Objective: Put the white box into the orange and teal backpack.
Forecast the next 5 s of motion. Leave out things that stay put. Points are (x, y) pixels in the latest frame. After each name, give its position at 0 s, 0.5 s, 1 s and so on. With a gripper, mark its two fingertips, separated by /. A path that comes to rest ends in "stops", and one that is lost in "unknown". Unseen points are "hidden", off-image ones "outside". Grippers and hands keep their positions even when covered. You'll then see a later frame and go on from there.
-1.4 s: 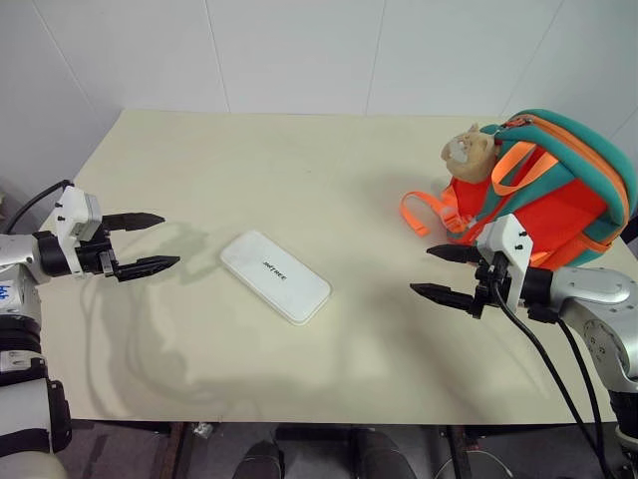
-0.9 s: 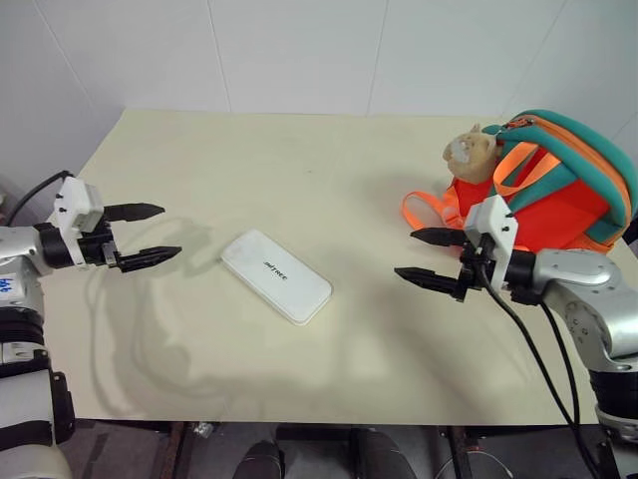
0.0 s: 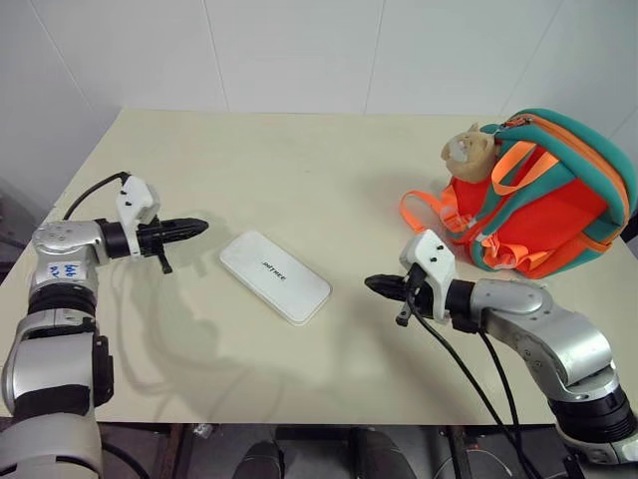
white box: (276, 277) (278, 277) (281, 277) (283, 278) (290, 283) (297, 291) (302, 298) (302, 298) (305, 300) (302, 302) (305, 308)
left gripper: (207, 224)/(208, 227) (217, 233)/(217, 237) (226, 243)/(226, 247) (231, 252)/(231, 257) (235, 267)/(235, 272) (240, 283)/(240, 288) (237, 302)/(238, 305) (242, 301)/(242, 305) (246, 302)/(246, 306) (244, 305)/(243, 310) (236, 307)/(236, 310)
right gripper: (366, 279)/(364, 282) (354, 286)/(352, 289) (341, 292)/(340, 295) (338, 295)/(336, 298) (351, 290)/(349, 293) (361, 292)/(359, 295) (369, 295)/(367, 298) (366, 293)/(364, 296) (368, 296)/(366, 299) (368, 303)/(367, 306) (379, 304)/(377, 307)

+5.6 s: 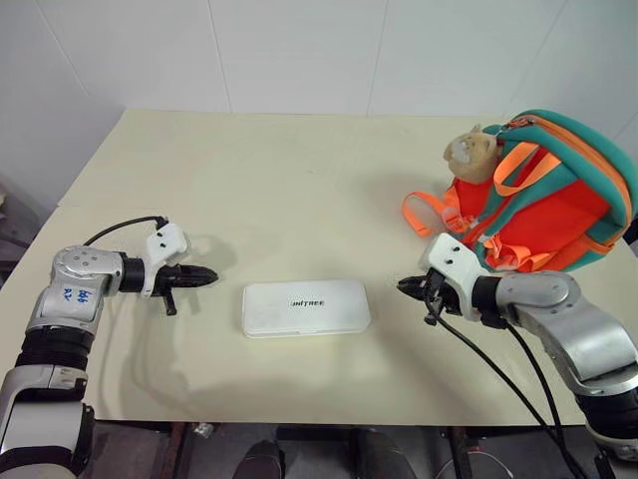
left gripper: (217, 274)/(218, 277) (204, 262)/(217, 274) (186, 263)/(211, 276) (220, 298)/(235, 300) (239, 304)/(257, 301) (244, 301)/(262, 298) (244, 301)/(261, 297) (237, 309)/(254, 306) (246, 310)/(265, 306) (252, 302)/(269, 296) (249, 303)/(262, 297)
right gripper: (399, 282)/(397, 286) (397, 269)/(387, 289) (389, 258)/(373, 292) (373, 259)/(359, 295) (371, 261)/(357, 296) (374, 259)/(360, 295) (376, 260)/(363, 296) (372, 264)/(359, 300) stops

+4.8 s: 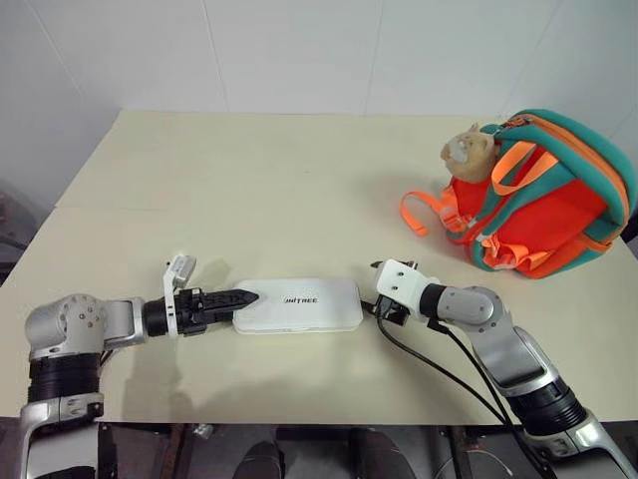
white box: (298, 305) (298, 304) (295, 290) (291, 274) (287, 254) (293, 253) (297, 252) (288, 240) (278, 229) (263, 225) (252, 225)
orange and teal backpack: (541, 195) (541, 195) (541, 195) (541, 195) (541, 195) (542, 194) (539, 191) (534, 188) (529, 185) (502, 195) (457, 210)
tan plush keychain: (471, 155) (471, 155) (471, 155) (471, 155) (471, 155) (471, 155) (469, 153) (464, 149) (460, 145) (427, 161) (373, 188)
left gripper: (245, 302)/(259, 296) (254, 305)/(266, 298) (252, 293)/(263, 286) (249, 278)/(257, 271) (246, 262)/(254, 253) (253, 260)/(261, 251) (256, 258)/(264, 249) (246, 248)/(254, 238) (235, 238)/(243, 228) (222, 234)/(230, 224) (212, 233)/(220, 223)
right gripper: (370, 264)/(357, 300) (370, 264)/(357, 300) (382, 255)/(365, 290) (398, 244)/(375, 277) (475, 230)/(439, 254) (514, 221)/(473, 237) (506, 210)/(464, 219) (496, 200)/(459, 207) (486, 189)/(453, 195) (447, 206)/(421, 212) (392, 236)/(377, 241)

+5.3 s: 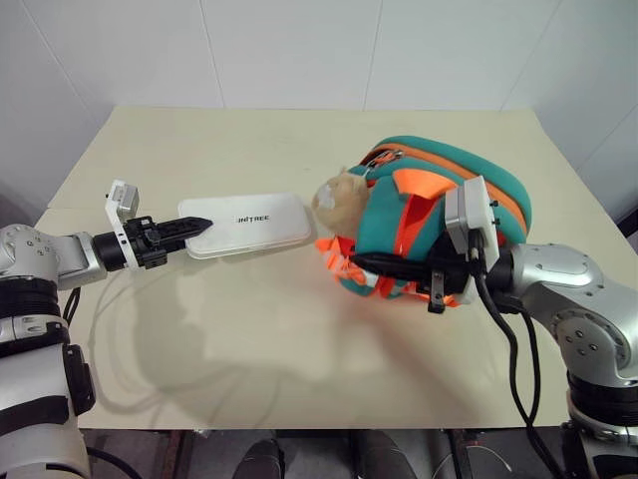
white box: (245, 226) (239, 199) (236, 163) (223, 140) (200, 147) (228, 203) (296, 221) (367, 226) hidden hidden hidden
orange and teal backpack: (431, 219) (414, 243) (400, 263) (396, 263) (395, 260) (398, 257) (398, 256) (395, 254) (391, 251) (383, 249) (382, 250)
tan plush keychain: (341, 204) (330, 242) (324, 272) (323, 271) (323, 267) (321, 266) (318, 263) (312, 260) (310, 258) (301, 256) (304, 257)
left gripper: (206, 233)/(213, 223) (196, 207)/(202, 198) (187, 174)/(192, 167) (163, 158)/(167, 155) (136, 160)/(139, 166) (168, 201)/(173, 217) (243, 216)/(243, 236) (325, 222)/(319, 244) (337, 219)/(332, 245) (283, 195)/(282, 242) (253, 184)/(261, 238)
right gripper: (359, 253)/(350, 258) (366, 294)/(360, 304) (377, 324)/(373, 338) (375, 320)/(372, 334) (373, 314)/(370, 328) (369, 310)/(366, 323) (364, 308)/(360, 321) (357, 304)/(354, 316) (355, 300)/(352, 311) stops

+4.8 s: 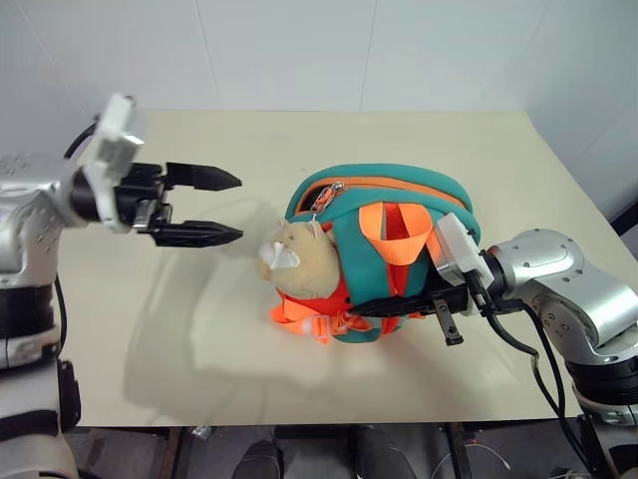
orange and teal backpack: (379, 250) (387, 250) (387, 251) (388, 251) (378, 248) (364, 245) stops
tan plush keychain: (300, 258) (309, 254) (313, 259) (317, 264) (312, 256) (298, 245) (284, 237) (294, 247) (308, 265) (316, 267) (317, 262)
left gripper: (242, 183)/(244, 234) (269, 186)/(285, 245) (287, 212)/(301, 257) (306, 239)/(317, 268) (302, 238)/(309, 258) (280, 221)/(285, 244) (261, 200)/(264, 232) (277, 213)/(280, 251) (295, 240)/(300, 281) (304, 248)/(312, 284) (307, 252)/(315, 270)
right gripper: (352, 299)/(348, 310) (353, 299)/(349, 310) (351, 296)/(347, 307) (350, 294)/(345, 305) (349, 292)/(344, 303) (349, 292)/(344, 303) (350, 292)/(345, 303) (350, 292)/(345, 302) (349, 292)/(344, 302) stops

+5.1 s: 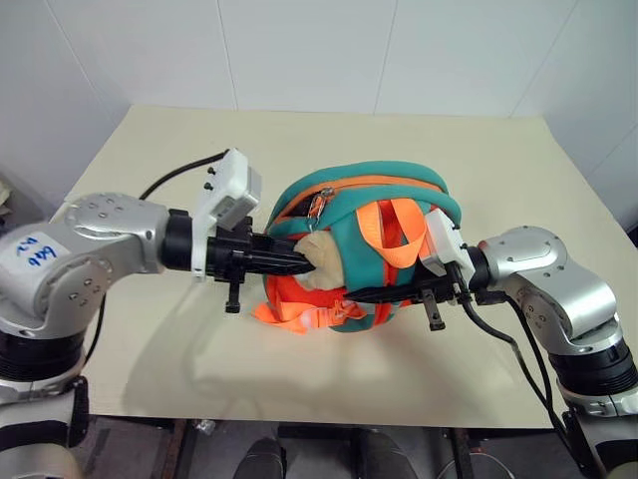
orange and teal backpack: (360, 243) (352, 244) (343, 242) (333, 242) (325, 242) (328, 242) (344, 242) (359, 243) stops
tan plush keychain: (317, 260) (269, 241) (223, 227) (207, 239) (201, 270) (226, 280) (247, 297) (253, 282) (255, 259) (253, 266) (253, 266)
left gripper: (308, 252)/(316, 267) (247, 220)/(248, 241) (204, 204)/(202, 223) (191, 222)/(189, 238) (185, 255)/(182, 269) (218, 264)/(215, 278) (242, 283)/(240, 297) (246, 265)/(249, 282) (245, 242)/(251, 262) (208, 222)/(216, 259) (177, 192)/(188, 233)
right gripper: (349, 286)/(344, 296) (348, 292)/(343, 302) (348, 291)/(343, 301) (347, 292)/(342, 302) (347, 293)/(342, 303) (346, 292)/(341, 302) (346, 291)/(341, 301) (344, 293)/(339, 303) (343, 286)/(335, 297) (377, 257)/(365, 313) (486, 263)/(475, 306)

